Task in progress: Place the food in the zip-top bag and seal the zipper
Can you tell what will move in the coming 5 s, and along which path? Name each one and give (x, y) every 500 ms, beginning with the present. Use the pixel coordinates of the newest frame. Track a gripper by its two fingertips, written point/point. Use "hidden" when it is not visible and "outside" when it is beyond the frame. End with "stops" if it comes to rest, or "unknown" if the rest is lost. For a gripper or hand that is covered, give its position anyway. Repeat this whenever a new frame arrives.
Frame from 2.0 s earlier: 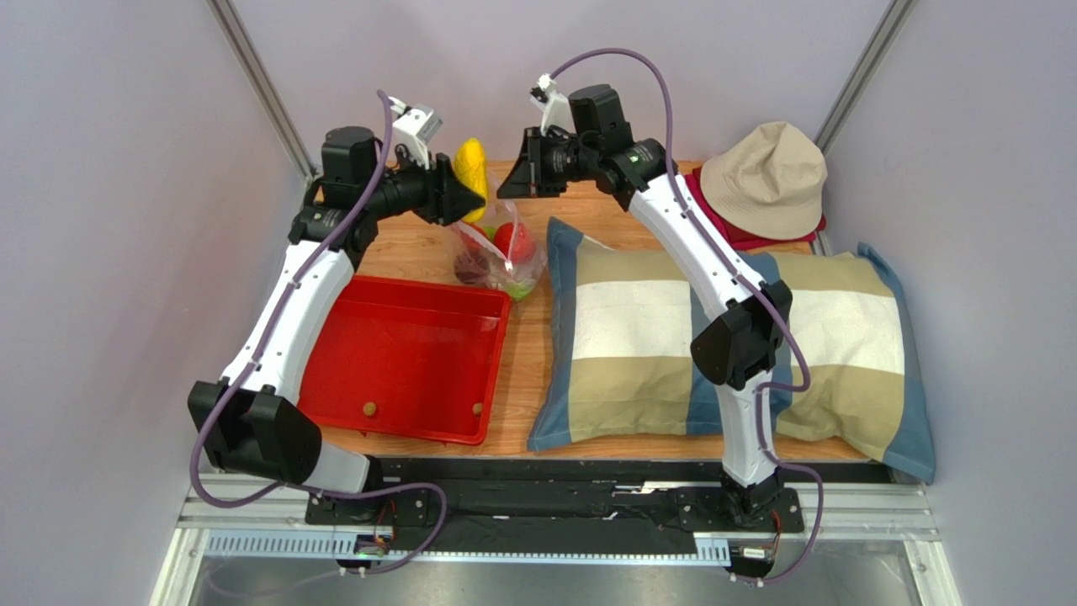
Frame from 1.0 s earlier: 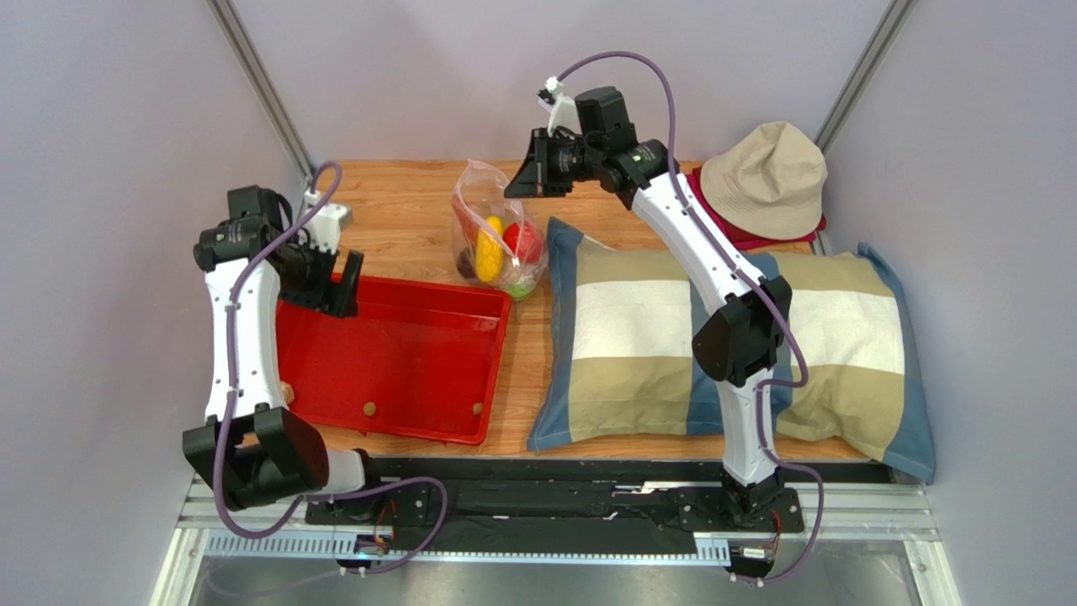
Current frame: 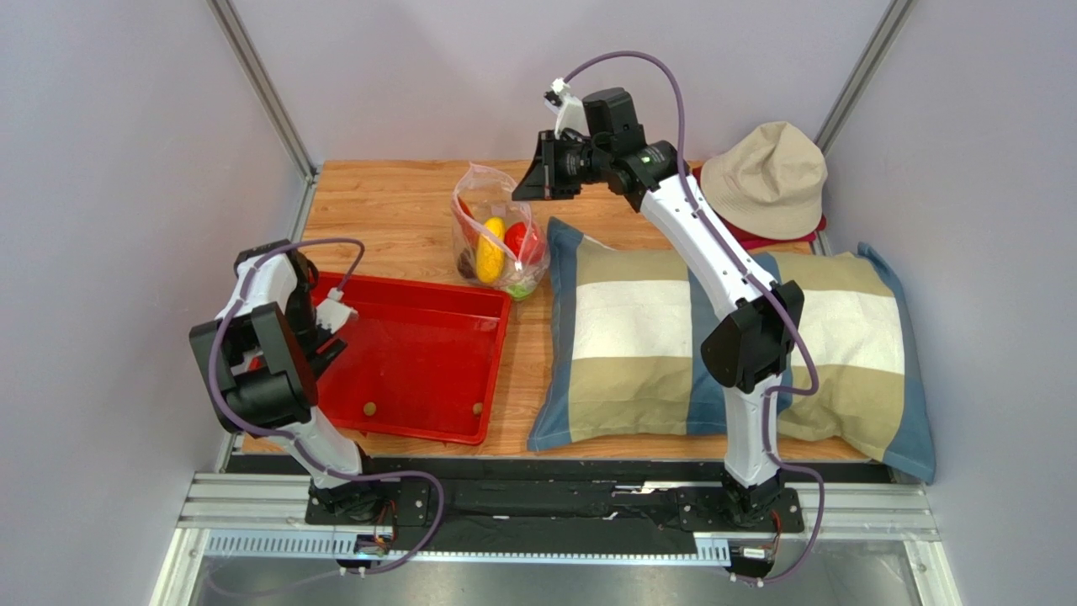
white toy garlic: hidden hidden hidden hidden hidden (457, 179) (513, 217) (513, 271) (512, 276) (513, 273) (517, 266)
robot's left gripper: (278, 387)/(304, 401) (273, 390)/(299, 406) (271, 394)/(294, 409) (301, 386)/(301, 386) (335, 234)/(335, 234) (461, 184)/(461, 184) (489, 195)/(502, 210) (491, 220)/(496, 251) (506, 253)/(504, 265) (515, 258)/(515, 258) (519, 243)/(519, 243)
robot's right gripper: (516, 196)/(516, 196) (520, 197)/(520, 197) (523, 195)/(523, 195) (523, 195)/(523, 195) (523, 195)/(523, 195) (521, 188)/(521, 188) (522, 187)/(522, 187) (515, 187)/(515, 187) (505, 187)/(505, 187) (499, 189)/(517, 182) (561, 243)/(582, 223)

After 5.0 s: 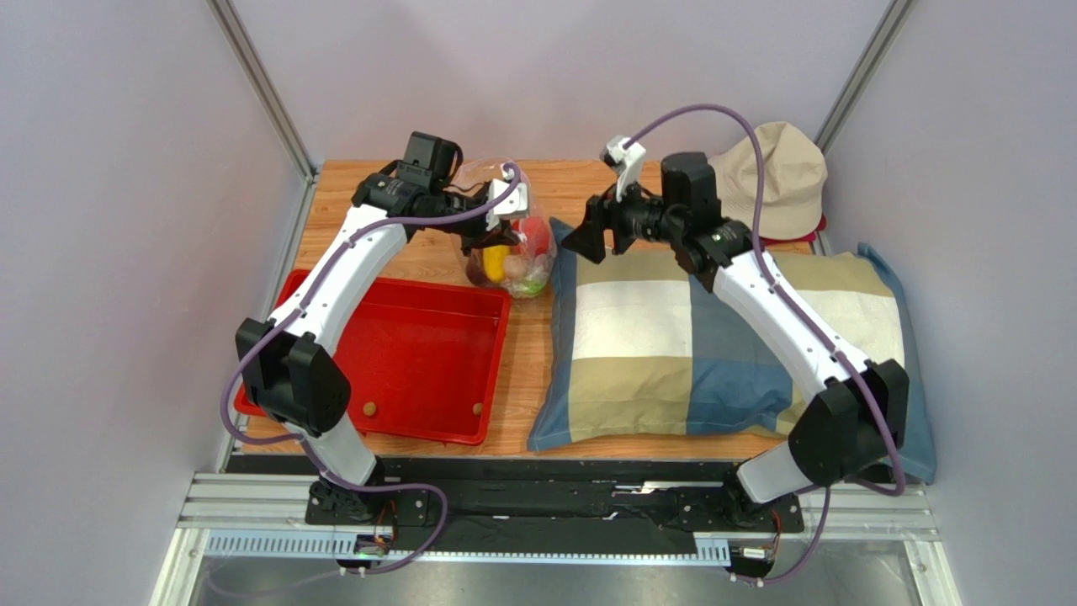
clear zip-top bag: (508, 236) (507, 236) (505, 235) (504, 233) (503, 232) (504, 233) (506, 236) (505, 243) (502, 244) (503, 239) (492, 219)
white toy garlic: (517, 266) (515, 266) (515, 266) (515, 266) (515, 266) (516, 267) (517, 269) (518, 270) (522, 269) (526, 260) (513, 241)
red toy tomato: (530, 237) (529, 236) (527, 235) (527, 234) (527, 234) (528, 235) (528, 237) (526, 238) (523, 235) (524, 230) (513, 214)
orange toy carrot: hidden hidden (469, 241) hidden hidden hidden (473, 249) (471, 247) (466, 242) (464, 231) (449, 214)
green toy vegetable: (530, 281) (530, 281) (530, 281) (530, 281) (530, 281) (530, 281) (530, 281) (530, 280) (531, 276) (526, 274) (515, 259)
robot's left gripper: (519, 243)/(519, 243) (518, 241)/(518, 241) (516, 240)/(516, 240) (492, 210)/(494, 237) (525, 220)/(520, 249) (530, 233)/(527, 248) (525, 244)/(525, 244) (498, 233)/(498, 233) (455, 212)/(455, 212) (426, 186)/(426, 186) (413, 145)/(413, 145)
robot's right gripper: (561, 243)/(582, 223) (519, 257)/(534, 231) (521, 237)/(521, 237) (524, 244)/(524, 244) (524, 244)/(524, 244) (523, 247)/(523, 247) (527, 250)/(527, 250) (535, 249)/(535, 249) (549, 242)/(549, 242) (563, 226)/(563, 226) (549, 185)/(549, 185)

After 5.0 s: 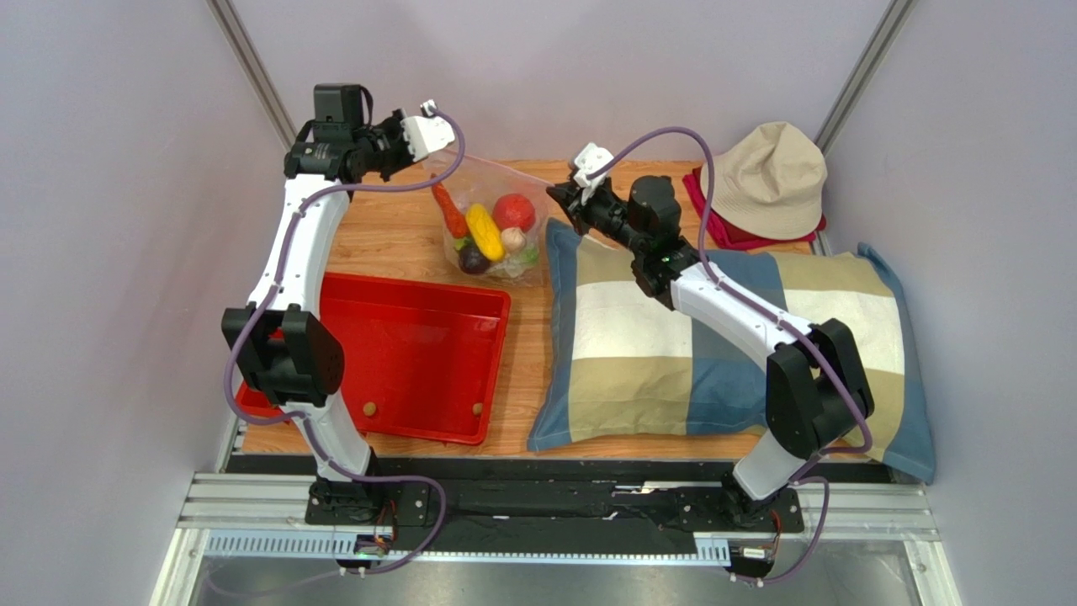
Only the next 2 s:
clear zip-top bag: (493, 217) (477, 248) (465, 268) stops
yellow toy corn: (485, 232) (480, 265) (465, 271) stops
white toy garlic: (513, 239) (507, 272) (504, 282) stops
red toy tomato: (513, 212) (502, 242) (484, 255) stops
orange toy carrot: (449, 212) (437, 256) (426, 274) stops
robot's left gripper: (414, 148)/(414, 148) (397, 215)/(397, 215) (372, 288)/(375, 299) (360, 225)/(388, 269) (369, 180)/(407, 189)
robot's right gripper: (550, 188)/(550, 188) (527, 262)/(527, 262) (519, 321)/(519, 318) (531, 312)/(537, 264) (610, 195)/(646, 178)

